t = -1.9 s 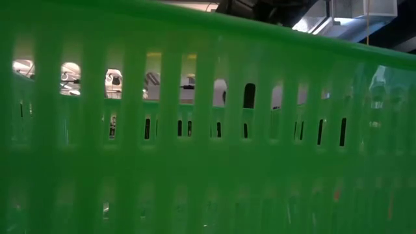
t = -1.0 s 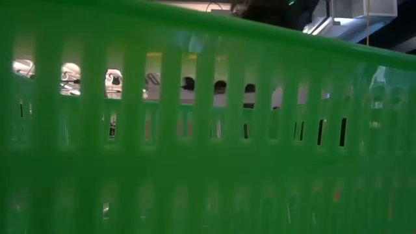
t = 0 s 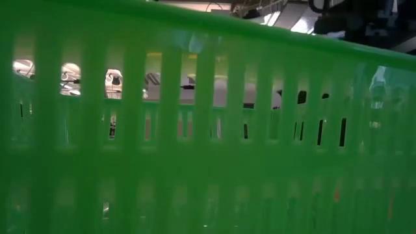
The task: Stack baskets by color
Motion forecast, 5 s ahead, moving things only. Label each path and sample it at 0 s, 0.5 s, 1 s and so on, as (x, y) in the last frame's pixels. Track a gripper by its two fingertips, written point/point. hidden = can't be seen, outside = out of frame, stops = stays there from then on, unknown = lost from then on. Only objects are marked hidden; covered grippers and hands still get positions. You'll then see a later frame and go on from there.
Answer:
black slotted plastic basket: (333, 94) (333, 133) (330, 139) stops
right gripper: (356, 90)/(360, 90) (359, 124)/(363, 124) (355, 129)/(361, 129) (347, 129)/(361, 129) (345, 128)/(361, 128) (338, 109)/(355, 109) (304, 65)/(321, 65) (286, 70)/(303, 70) (273, 103)/(289, 103) (262, 124)/(276, 124) (255, 133)/(269, 133)

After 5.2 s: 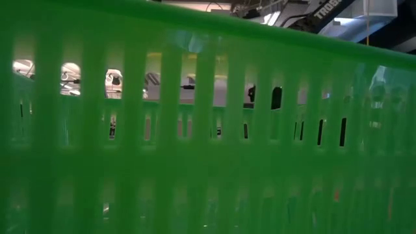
green slotted plastic basket: hidden hidden hidden hidden hidden (228, 49) (224, 34) (225, 27) (226, 18) (233, 19) (249, 23)
right gripper: (254, 135)/(266, 135) (252, 139)/(263, 139) (255, 138)/(259, 138) (255, 104)/(259, 104) (256, 70)/(260, 70) (260, 37)/(264, 37) (268, 17)/(272, 17) (272, 13)/(276, 13) outside (294, 5)/(298, 5) (309, 6)/(313, 6)

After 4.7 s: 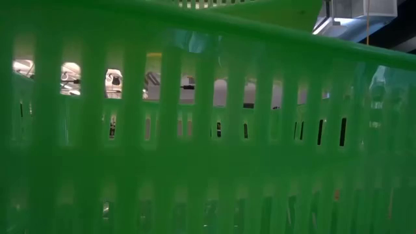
green slotted plastic basket: (208, 140) (208, 140) (194, 128) (180, 125) (168, 134) (161, 140) (161, 140) (161, 140) (153, 116) (148, 119) (145, 130)
green slotted plastic basket: (237, 23) (257, 23) (262, 25) (265, 26) (267, 25) (256, 25) (228, 16) (190, 38) (166, 75) (160, 75) (156, 65)
left gripper: outside outside outside (132, 109)/(142, 107) (156, 103)/(164, 101) (170, 99)/(178, 98) outside outside outside outside outside
right gripper: (294, 5)/(298, 5) (318, 7)/(322, 7) (325, 7)/(329, 7) (330, 8)/(335, 8) (333, 9)/(338, 10) (324, 11)/(329, 12) (295, 5)/(299, 7) (240, 21)/(244, 24) (219, 58)/(224, 62) (217, 54)/(222, 58) (217, 40)/(222, 44)

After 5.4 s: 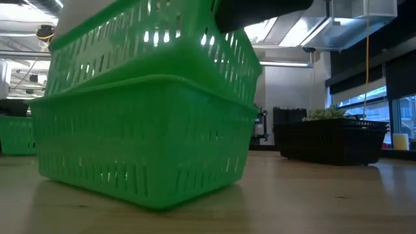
green slotted plastic basket: (153, 57) (148, 94) (144, 124) stops
green slotted plastic basket: (40, 136) (40, 136) (40, 136) (40, 136) (40, 136) (40, 136) (40, 136) (40, 136) (40, 136) (43, 136) (54, 128)
left gripper: outside outside outside outside (88, 51)/(97, 48) (83, 96)/(92, 94) (79, 125)/(92, 124) (81, 122)/(94, 120) (80, 124)/(92, 123) (79, 132)/(87, 131) (85, 122)/(89, 122)

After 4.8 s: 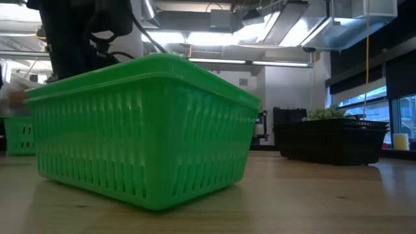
green slotted plastic basket: (143, 138) (143, 138) (143, 138) (143, 138) (143, 138) (143, 138) (146, 138) (148, 138) (150, 138) (149, 139) (155, 140)
green slotted plastic basket: (144, 124) (144, 124) (144, 124) (144, 124) (144, 124) (144, 124) (146, 125) (148, 126) (150, 125) (149, 126) (155, 128)
green slotted plastic basket: (47, 136) (64, 117) (109, 24) (151, 5) (148, 22) (146, 39) (149, 46) (152, 53) (160, 39) (163, 45) (166, 53)
left gripper: (81, 133)/(84, 133) (92, 105)/(96, 105) (118, 5)/(122, 5) outside outside outside outside (137, 5)/(141, 3) outside outside outside

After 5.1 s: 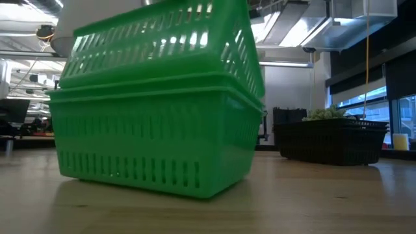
green slotted plastic basket: (166, 55) (165, 86) (159, 124) stops
left gripper: outside (168, 34)/(173, 33) (172, 44)/(181, 42) outside outside outside outside outside outside outside outside

